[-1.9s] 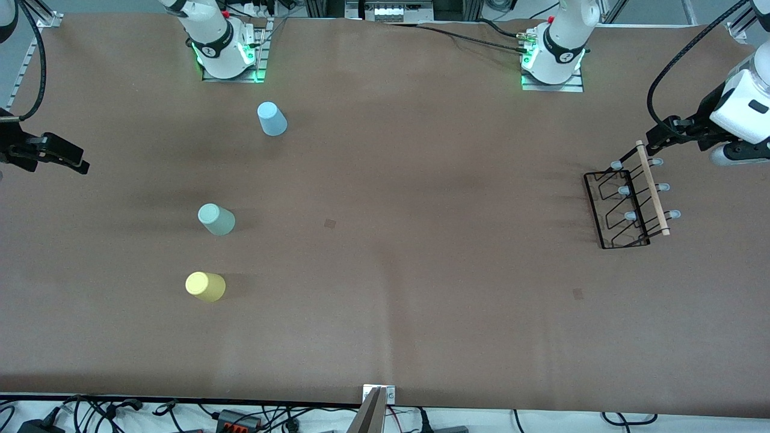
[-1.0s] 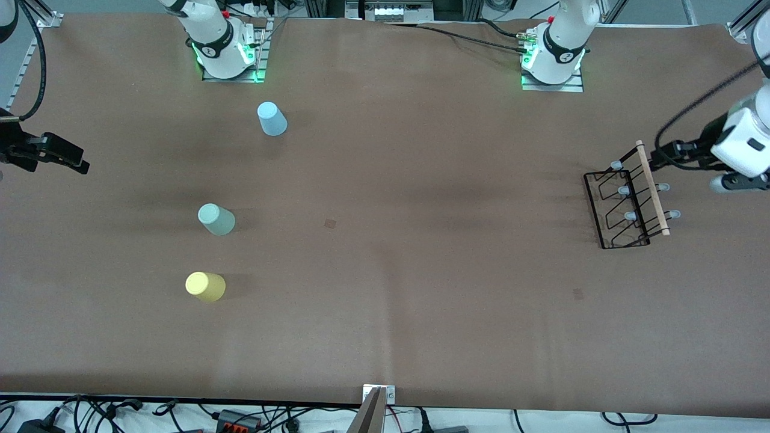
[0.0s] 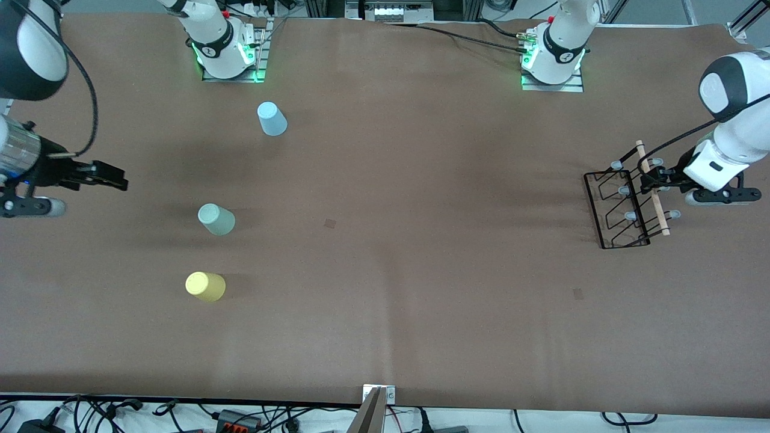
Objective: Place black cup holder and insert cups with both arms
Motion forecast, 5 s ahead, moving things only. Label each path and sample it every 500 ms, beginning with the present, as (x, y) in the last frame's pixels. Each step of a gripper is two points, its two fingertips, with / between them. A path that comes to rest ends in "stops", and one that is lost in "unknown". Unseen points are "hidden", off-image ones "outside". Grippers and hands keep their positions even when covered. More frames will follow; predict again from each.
black wire cup holder with wooden handle: (628, 202) (628, 202) (628, 202) (628, 201) (619, 194) (571, 184) (518, 177) (456, 182) (413, 186) (403, 186) (401, 187)
robot's left gripper: (644, 191)/(680, 190) (639, 189)/(666, 188) (640, 188)/(660, 187) (646, 188)/(652, 187) (641, 186)/(646, 186) (602, 172)/(609, 172) (529, 166)/(535, 167) (451, 170)/(457, 170) (411, 175)/(417, 175) (395, 170)/(401, 171) (393, 173)/(399, 173)
robot's right gripper: (81, 186)/(125, 187) (115, 201)/(155, 200) (140, 213)/(178, 211) (165, 212)/(200, 210) (182, 220)/(215, 217) (188, 219)/(220, 216) (191, 218)/(223, 215) (192, 216)/(224, 213) (198, 215)/(220, 214) (187, 224)/(211, 223) (178, 225)/(204, 221)

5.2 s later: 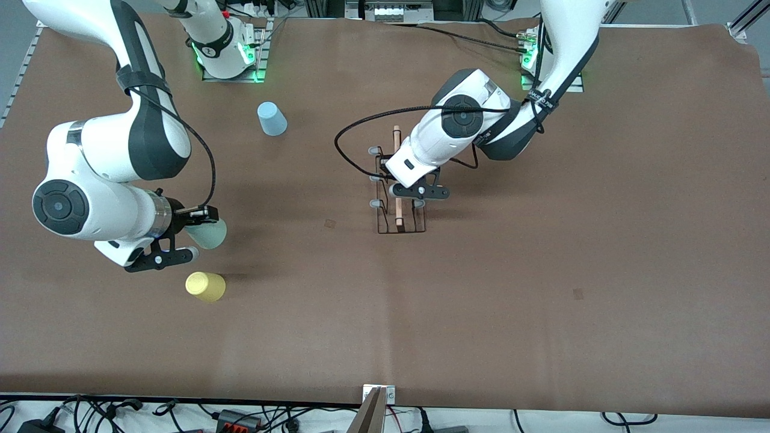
robot's left gripper: (393, 174)/(399, 174) (393, 174)/(399, 174) (391, 174)/(397, 174) (390, 174)/(399, 175) (403, 171)/(414, 172) (488, 181)/(500, 181) (587, 160)/(604, 159) (618, 172)/(661, 166) (619, 169)/(665, 160) stops
robot's right gripper: (185, 223)/(212, 219) (195, 222)/(222, 217) (195, 222)/(222, 216) (196, 222)/(223, 216) (207, 220)/(233, 213) (247, 197)/(272, 187) (310, 158)/(334, 145) (349, 141)/(372, 128) (354, 148)/(375, 136) (353, 149)/(374, 138) (355, 153)/(376, 142)

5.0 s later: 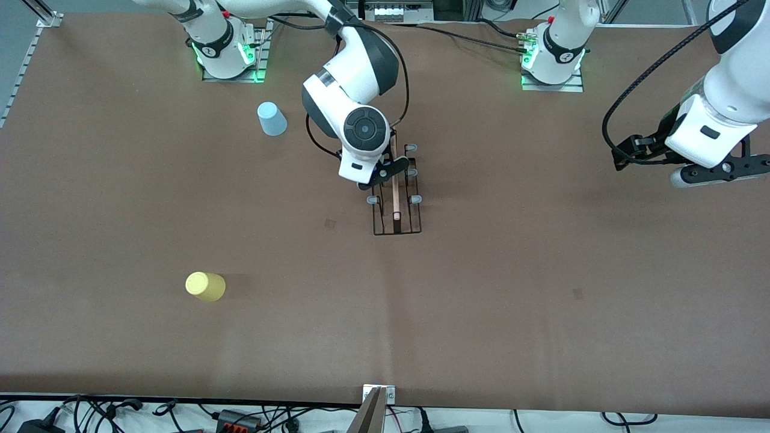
robot's left gripper: (618, 166)/(665, 159) (609, 165)/(656, 159) (609, 164)/(657, 158) (611, 163)/(659, 157) (613, 163)/(657, 157) (611, 161)/(656, 156) (615, 157)/(661, 152) (617, 153)/(663, 148) stops
robot's right gripper: (354, 153)/(375, 142) (357, 155)/(378, 144) (358, 156)/(383, 145) (354, 157)/(386, 144) (319, 163)/(356, 153) (227, 211)/(268, 211) (179, 245)/(217, 253) (163, 270)/(197, 281) (179, 275)/(210, 286) stops

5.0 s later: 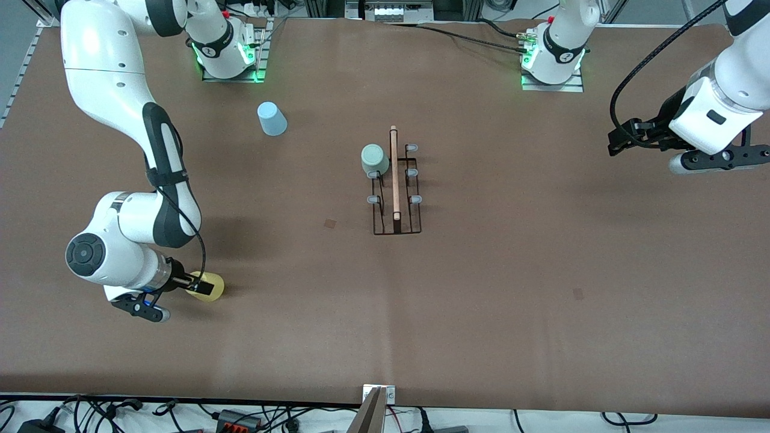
yellow cup: (205, 286) (202, 286) (209, 280) (241, 254) (338, 209) (369, 213) (381, 206) (381, 209) stops
robot's right gripper: (179, 277)/(208, 288) (185, 280)/(205, 287) (190, 275)/(213, 281) (222, 251)/(248, 252) (319, 201)/(345, 199) (352, 207)/(378, 206) (365, 202)/(390, 200) (364, 206)/(389, 204) (365, 212)/(390, 210) stops

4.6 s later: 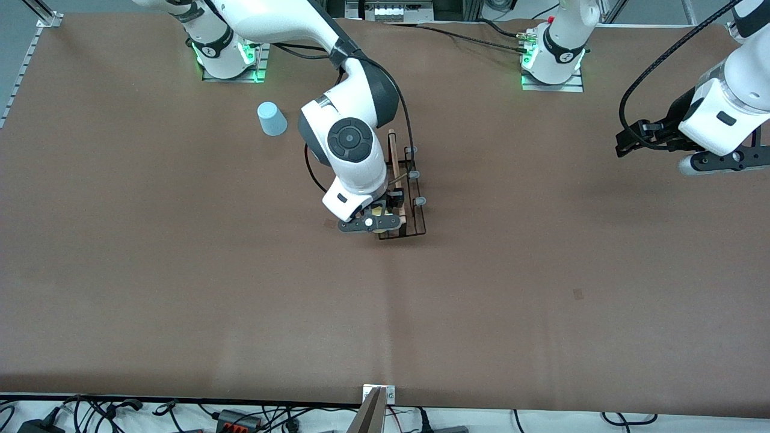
robot's right gripper: (363, 212)/(388, 210) (362, 212)/(387, 210) (361, 211)/(385, 210) (353, 214)/(389, 212) (336, 222)/(374, 222) (291, 226)/(331, 230) (276, 228)/(317, 233) (226, 244)/(267, 254) (200, 240)/(239, 252) (206, 233)/(242, 245) (174, 222)/(211, 235)

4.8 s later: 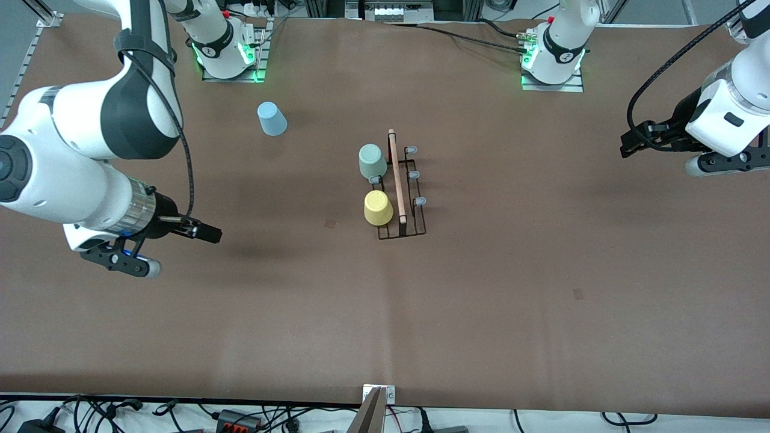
robot's right gripper: (180, 226)/(218, 238) (157, 223)/(195, 236) (139, 221)/(177, 234) (116, 221)/(155, 232) (60, 213)/(102, 220) (19, 196)/(66, 200) (20, 189)/(71, 193) (28, 180)/(77, 184) (44, 155)/(91, 159) stops

